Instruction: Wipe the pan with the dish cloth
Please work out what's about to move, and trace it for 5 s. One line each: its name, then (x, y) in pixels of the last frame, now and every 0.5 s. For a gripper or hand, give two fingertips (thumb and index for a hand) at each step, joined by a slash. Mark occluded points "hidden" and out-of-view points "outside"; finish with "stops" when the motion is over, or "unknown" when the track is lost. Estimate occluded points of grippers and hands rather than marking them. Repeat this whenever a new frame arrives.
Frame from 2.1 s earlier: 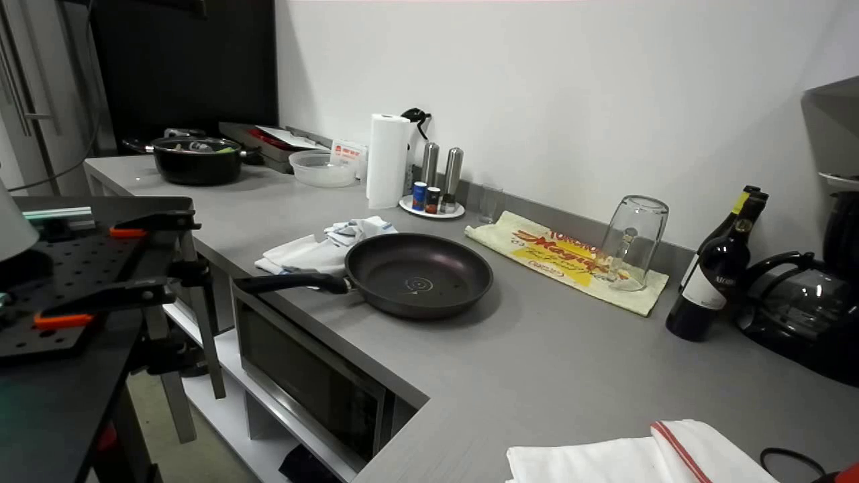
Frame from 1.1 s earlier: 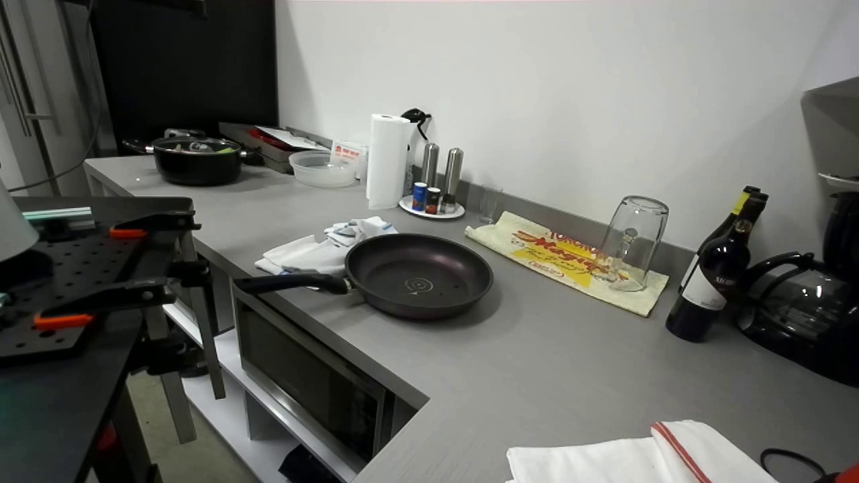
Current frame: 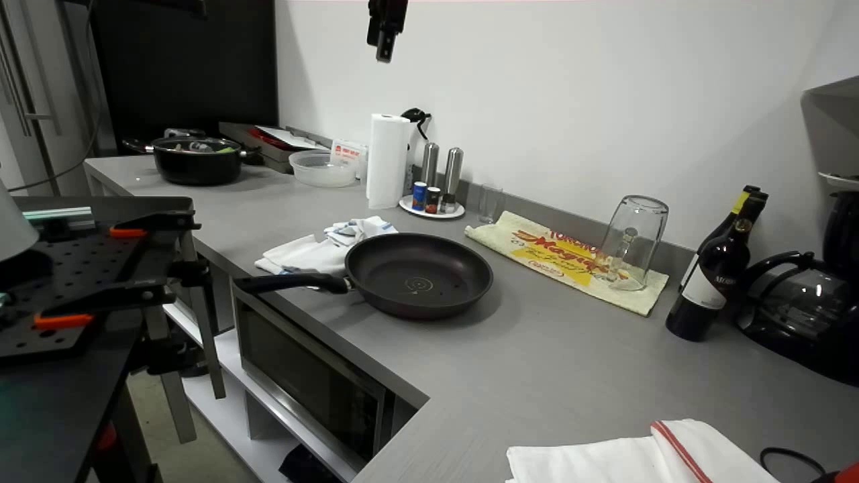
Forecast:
human hand: outside outside (3, 103)/(5, 123) (5, 99)/(9, 119) (11, 110)/(14, 128) (22, 125)/(26, 142) (32, 131)/(35, 148) (39, 140)/(40, 154) (45, 149)/(47, 164) (47, 152)/(49, 166) outside
gripper: (384, 63)/(375, 49) (385, 138)/(369, 123) (401, 166)/(383, 150) (405, 177)/(386, 163) (389, 177)/(371, 165) (377, 194)/(361, 181) (377, 215)/(361, 202) (379, 222)/(362, 209) (376, 233)/(361, 219) (374, 243)/(359, 229) (371, 243)/(365, 237)

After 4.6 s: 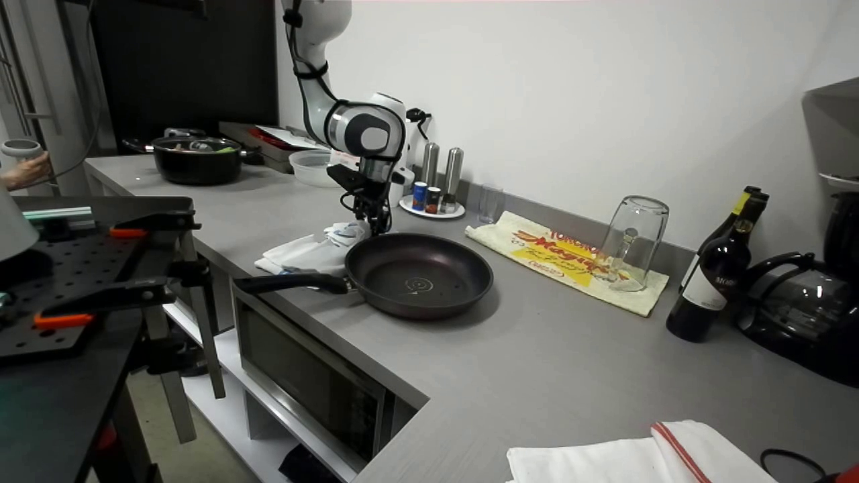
white dish cloth with blue pattern: (360, 233) (364, 221) (369, 209) (386, 190) (427, 188) (452, 208) (455, 247) (456, 267) (455, 279) (455, 288) (451, 293)
human hand: (47, 153)/(50, 166) outside outside outside outside outside outside outside (4, 172)/(11, 180) stops
gripper: (373, 244)/(360, 231) (371, 242)/(366, 237) (370, 218)/(368, 217) (390, 180)/(389, 178) (435, 170)/(434, 168) (459, 194)/(458, 192) (462, 237)/(461, 235) (461, 255)/(460, 253) (458, 271)/(457, 269) (456, 287)/(455, 285) (451, 291)/(449, 290)

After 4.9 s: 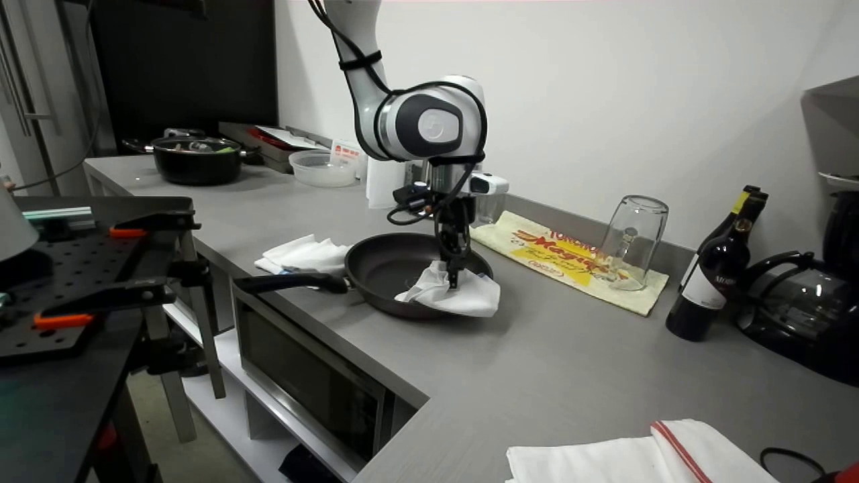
white dish cloth with blue pattern: (451, 293) (448, 295) (448, 297) (439, 292) (429, 288) (420, 284) (414, 274) (409, 264) (404, 253) (401, 234) (385, 188)
human hand: (5, 177)/(15, 185) outside outside outside outside (25, 175)/(27, 188) (22, 171)/(24, 182) (19, 167)/(21, 177) (16, 164)/(19, 173) outside outside
gripper: (452, 290)/(450, 288) (450, 299)/(448, 298) (451, 302)/(449, 301) (444, 298)/(443, 297) (427, 300)/(426, 298) (421, 289)/(420, 288) (407, 273)/(406, 272) (406, 267)/(406, 265) (403, 251)/(404, 249) (403, 223)/(404, 221) (393, 171)/(393, 170)

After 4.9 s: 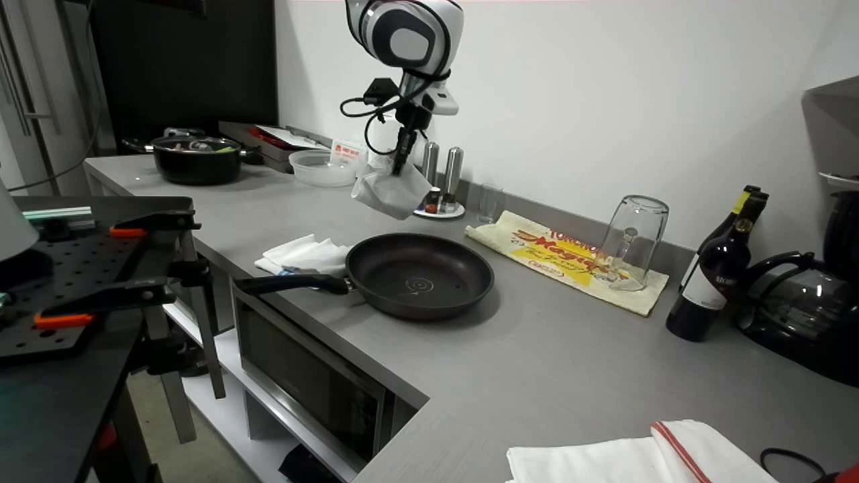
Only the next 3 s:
white dish cloth with blue pattern: (391, 189) (348, 178) (343, 204) (348, 224) (359, 226) (357, 229) (355, 232)
gripper: (397, 177)/(397, 176) (354, 166)/(354, 164) (344, 199)/(343, 197) (365, 220)/(364, 218) (378, 221)/(377, 219) (359, 217)/(354, 209) (346, 179)/(338, 161)

